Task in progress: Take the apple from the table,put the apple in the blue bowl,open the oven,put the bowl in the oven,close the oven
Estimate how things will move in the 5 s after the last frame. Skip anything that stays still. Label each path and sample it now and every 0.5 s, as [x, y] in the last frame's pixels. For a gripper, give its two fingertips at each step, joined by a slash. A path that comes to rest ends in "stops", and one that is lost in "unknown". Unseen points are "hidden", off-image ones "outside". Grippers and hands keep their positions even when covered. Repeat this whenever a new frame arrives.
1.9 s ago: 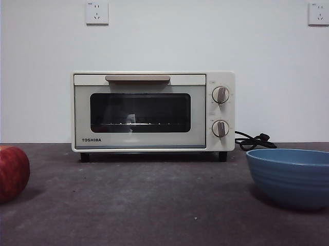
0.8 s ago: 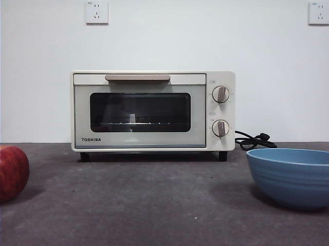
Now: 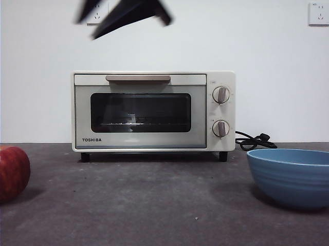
red apple: [3, 174] [3, 174] [3, 174] [1, 173] [34, 104] [97, 46] [224, 51] [288, 114] [292, 166] [293, 169] [297, 170]
right gripper: [78, 23]/[94, 38] [14, 125]/[44, 130] [0, 167]/[26, 168] [0, 169]/[23, 169] [9, 98]/[62, 101] [72, 37]/[123, 41] [204, 43]/[250, 42] [265, 106]/[318, 108] [265, 162]/[316, 161] [266, 145]/[316, 146] [277, 35]/[319, 53]

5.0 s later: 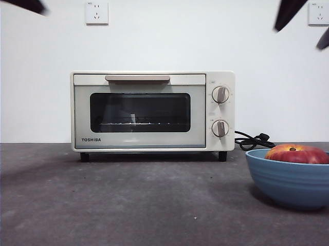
red apple: [298, 170] [298, 170] [298, 170] [298, 170] [298, 170] [298, 170] [298, 170] [298, 170] [298, 170] [294, 160] [257, 123]
blue bowl: [297, 178] [297, 178] [297, 178] [297, 178] [297, 178] [297, 178] [297, 178] [297, 178] [297, 178] [293, 168] [254, 129]
toaster oven door: [140, 111] [140, 111] [140, 111] [139, 112] [137, 114] [131, 152] stops
left gripper: [45, 12]/[46, 11] [127, 52]/[128, 50] [123, 75]/[124, 73] [123, 79]/[125, 77] [126, 90]/[129, 88] [98, 172]/[101, 169] [107, 111]/[109, 108] [38, 47]/[43, 43] outside outside outside
right gripper: [277, 30]/[319, 49] outside outside outside outside outside outside outside [328, 150]/[328, 156] [327, 162]/[328, 164] [295, 131]/[299, 133]

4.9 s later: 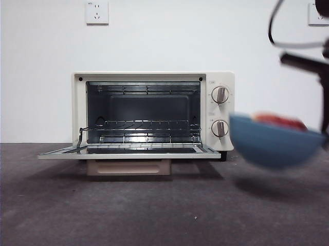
red apple: [278, 136] [204, 92] [173, 103] [170, 106] [169, 106] [165, 106] stops
blue bowl: [276, 142] [199, 98] [168, 108] [166, 111] [166, 110] [164, 112] stops
left gripper: outside outside outside outside outside outside outside [22, 3]/[26, 1] [20, 29]/[25, 27] [28, 105]/[32, 102] [32, 153]/[36, 150]
right gripper: [322, 143]/[325, 146] [230, 101]/[233, 104] [193, 109]/[196, 111] [190, 112]/[192, 114] [187, 111]/[189, 113] [180, 106]/[190, 110] [178, 83]/[193, 87] [167, 32]/[177, 35] outside outside outside

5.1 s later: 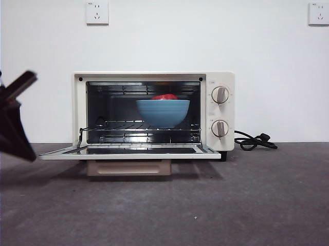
blue bowl: [163, 113] [163, 113] [163, 110] [163, 106] [163, 106] [162, 110] stops
toaster oven door: [131, 154] [131, 154] [132, 145] [136, 126] [139, 112] stops
left gripper: [33, 161]/[36, 158] [42, 172]/[45, 169] [55, 163]/[57, 161] [72, 125]/[73, 123] [81, 92]/[82, 90] [80, 85]/[81, 83] [85, 78]/[86, 77] [77, 37]/[79, 35] [58, 15]/[60, 13] [48, 3]/[50, 1] outside

